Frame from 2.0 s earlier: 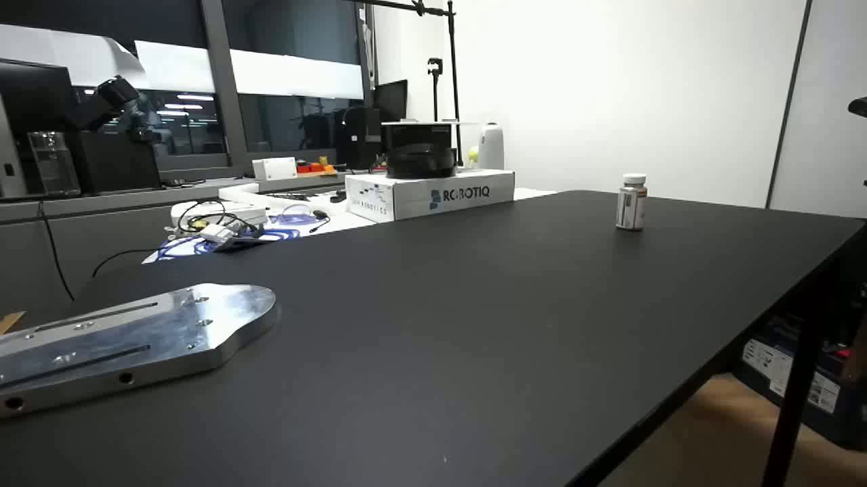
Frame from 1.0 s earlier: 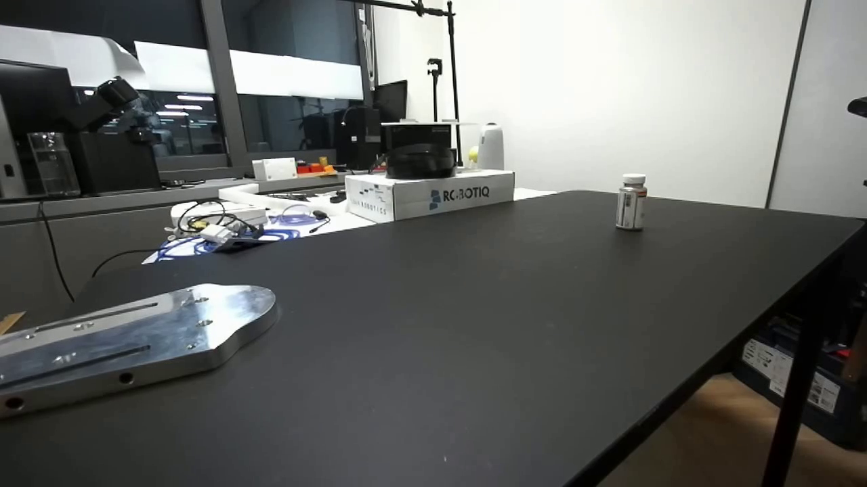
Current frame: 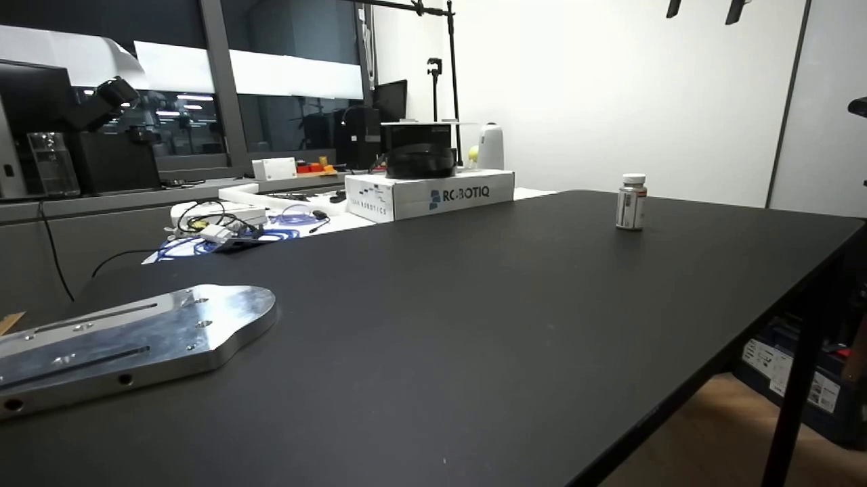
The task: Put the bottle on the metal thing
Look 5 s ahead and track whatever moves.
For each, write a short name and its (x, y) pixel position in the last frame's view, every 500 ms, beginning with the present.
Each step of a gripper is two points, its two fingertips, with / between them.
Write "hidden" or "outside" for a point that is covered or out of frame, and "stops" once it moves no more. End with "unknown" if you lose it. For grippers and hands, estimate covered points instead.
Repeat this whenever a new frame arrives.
small white pill bottle: (631, 202) (631, 202) (631, 202) (631, 202) (631, 202) (631, 202) (631, 202) (631, 202) (627, 203) (621, 181) (614, 174)
gripper: (728, 23)/(673, 17) (700, 20)/(645, 14) (684, 30)/(632, 22) (651, 94)/(603, 90) (672, 135)/(624, 140) (673, 153)/(624, 157) (666, 164)/(618, 166) (661, 177)/(614, 178) (641, 184)/(617, 184) (635, 164)/(613, 163) (634, 135)/(610, 133)

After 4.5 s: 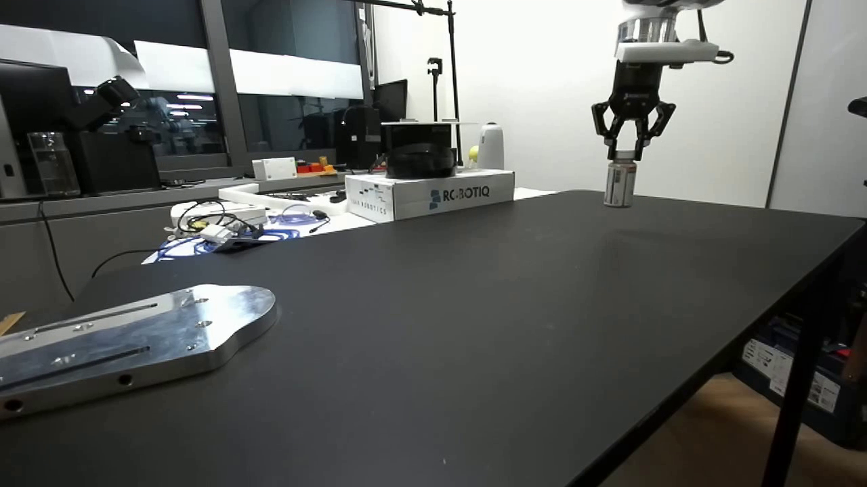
small white pill bottle: (620, 180) (613, 173) (606, 166) (598, 161) (589, 162) (467, 146) (346, 131) (309, 140) (285, 153) (257, 191) (227, 232)
gripper: (635, 161)/(613, 160) (632, 134)/(609, 133) (611, 138)/(586, 137) (615, 138)/(590, 137) (604, 140)/(579, 139) (487, 128)/(461, 124) (363, 99)/(328, 91) (306, 119)/(265, 112) (303, 120)/(262, 113) (264, 153)/(219, 148) (241, 198)/(197, 202)

